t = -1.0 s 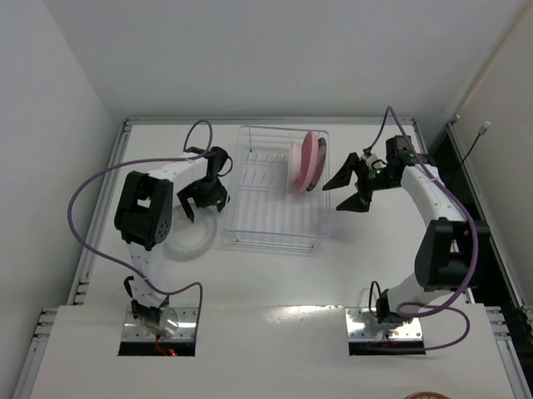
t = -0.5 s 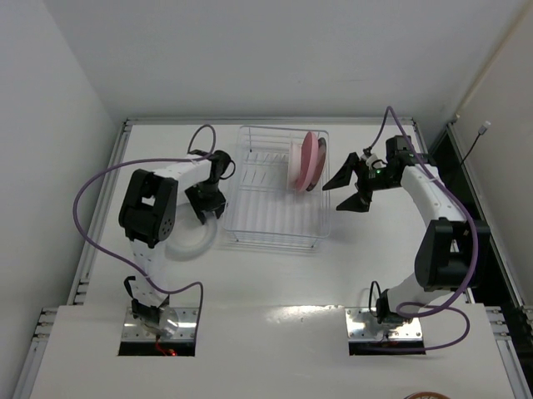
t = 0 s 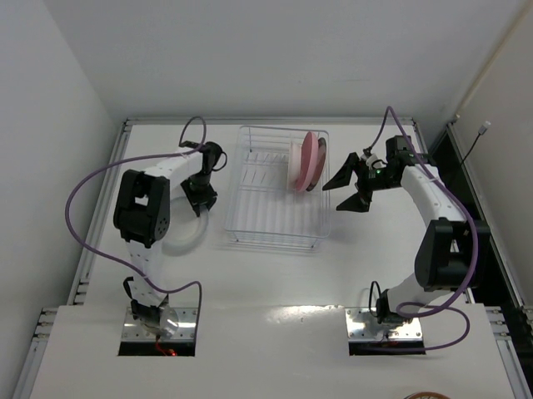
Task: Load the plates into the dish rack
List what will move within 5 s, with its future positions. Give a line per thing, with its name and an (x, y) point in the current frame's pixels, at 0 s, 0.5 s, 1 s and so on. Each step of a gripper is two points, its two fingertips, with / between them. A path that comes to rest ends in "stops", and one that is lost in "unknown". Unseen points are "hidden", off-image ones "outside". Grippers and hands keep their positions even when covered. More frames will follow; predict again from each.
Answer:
white plate: (182, 225) (192, 191) (197, 162) (242, 110) (272, 139) (269, 159) (266, 167) (266, 164) (268, 167) stops
robot's left gripper: (200, 214)/(205, 212) (202, 182)/(203, 181) (201, 142)/(202, 141) (243, 100)/(244, 100) (272, 133)/(273, 133) (268, 145)/(269, 145) (268, 149)/(268, 149) (265, 143)/(265, 142) (267, 147)/(268, 147) (269, 150)/(278, 147) (273, 144)/(288, 139)

